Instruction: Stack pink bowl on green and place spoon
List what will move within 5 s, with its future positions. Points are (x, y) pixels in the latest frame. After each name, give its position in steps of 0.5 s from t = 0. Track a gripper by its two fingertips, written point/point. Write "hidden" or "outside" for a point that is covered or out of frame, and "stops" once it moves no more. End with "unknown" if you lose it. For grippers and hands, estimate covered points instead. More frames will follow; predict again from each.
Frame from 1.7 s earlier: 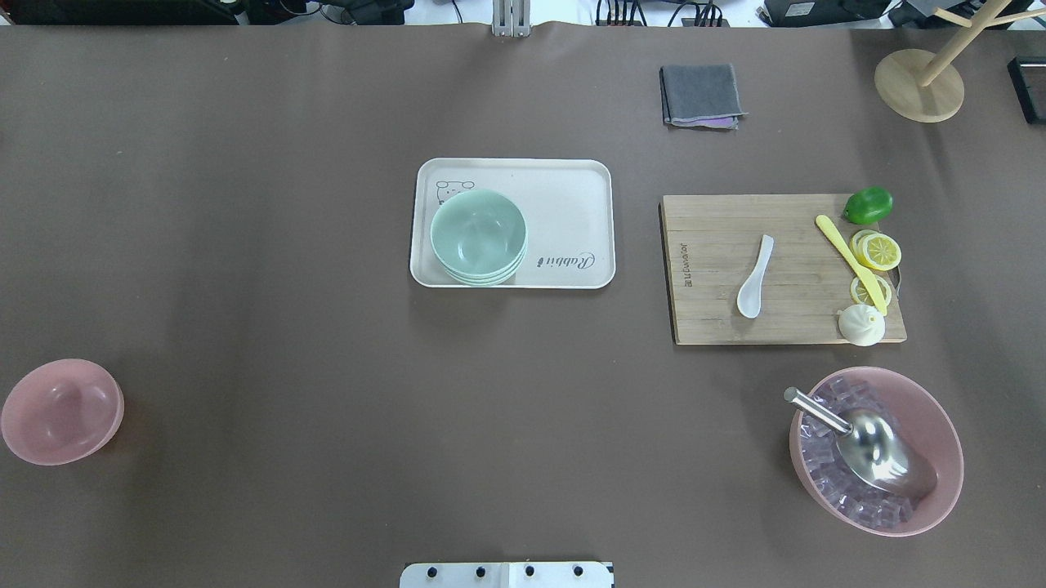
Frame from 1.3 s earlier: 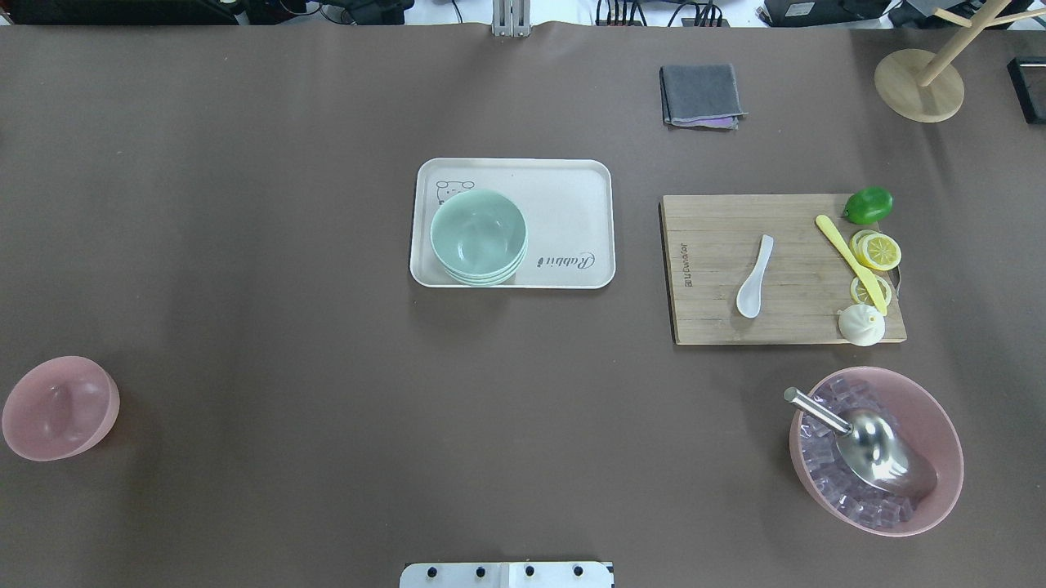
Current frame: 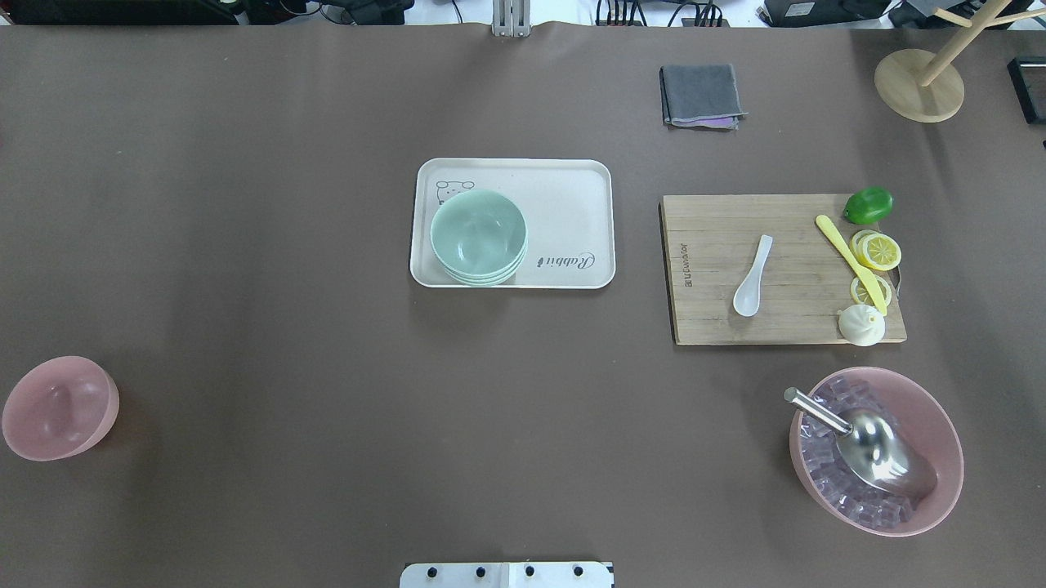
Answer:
small pink bowl: (60, 408) (60, 408) (60, 408) (60, 408) (60, 408) (60, 408) (60, 408) (62, 408) (86, 401) (218, 284) (354, 220)
robot's left gripper: outside outside outside outside outside outside outside/(39, 378) (6, 401)/(43, 417) (48, 397)/(50, 398) (182, 288)/(185, 288) (325, 201)/(329, 200)
robot's right gripper: outside (1044, 154)/outside (1038, 157)/outside (1014, 170)/outside (986, 180)/(1042, 168) (931, 196)/(986, 187) (858, 210)/(911, 204) (839, 207)/(892, 202) (828, 203)/(882, 200) (786, 225)/(841, 230) (747, 262)/(800, 269)

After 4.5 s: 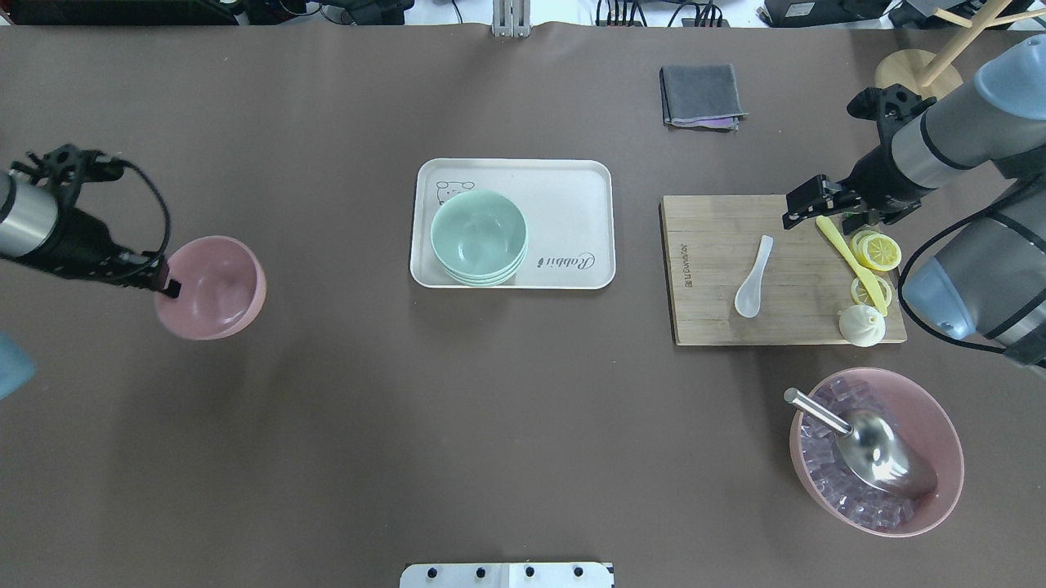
small pink bowl: (211, 287) (347, 223) (451, 181) (468, 197) (485, 213) (479, 225) stops
white ceramic spoon: (752, 281) (752, 281) (752, 281) (752, 281) (752, 281) (756, 286) (731, 266) (597, 243) (486, 225) (490, 222) (494, 218)
robot's left gripper: (173, 294)/(176, 295) (319, 202)/(323, 202) (414, 199)/(417, 199) (435, 224)/(439, 224) (437, 228)/(440, 227) (410, 228)/(451, 220) (372, 229)/(434, 218) (224, 235)/(288, 238) (161, 236)/(223, 243) (146, 234)/(208, 242) outside/(59, 247)
robot's right gripper: (788, 223)/(843, 228) (748, 260)/(802, 267) (732, 272)/(784, 279) (730, 275)/(781, 281) (730, 277)/(779, 283) (744, 277)/(766, 280) (725, 256)/(737, 258) (565, 217)/(578, 222) (468, 212)/(481, 218) (500, 177)/(550, 199) (747, 156)/(806, 166)

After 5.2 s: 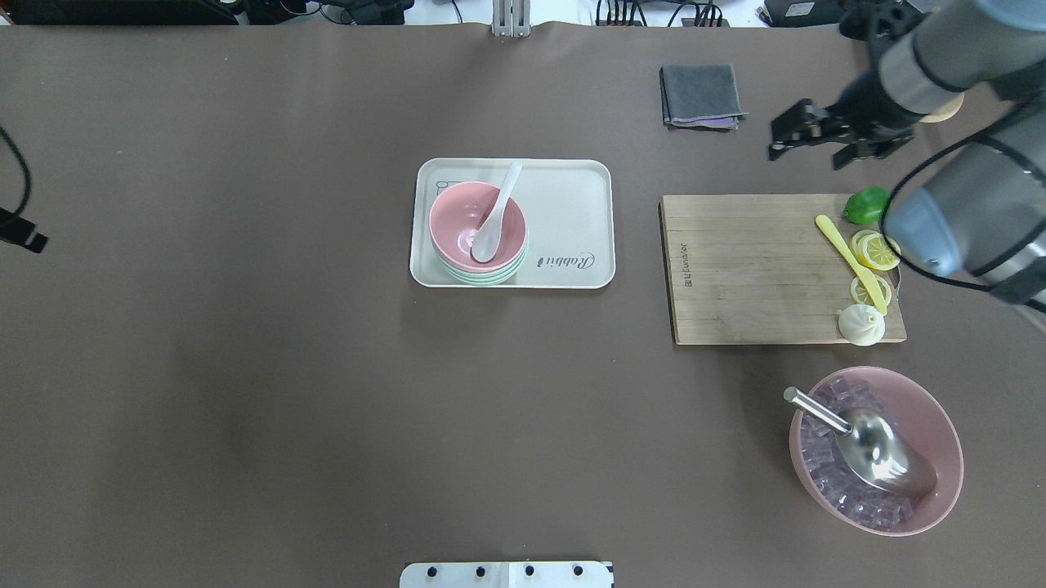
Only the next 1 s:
robot's right gripper: (861, 158)/(920, 157) (1040, 186)/outside outside

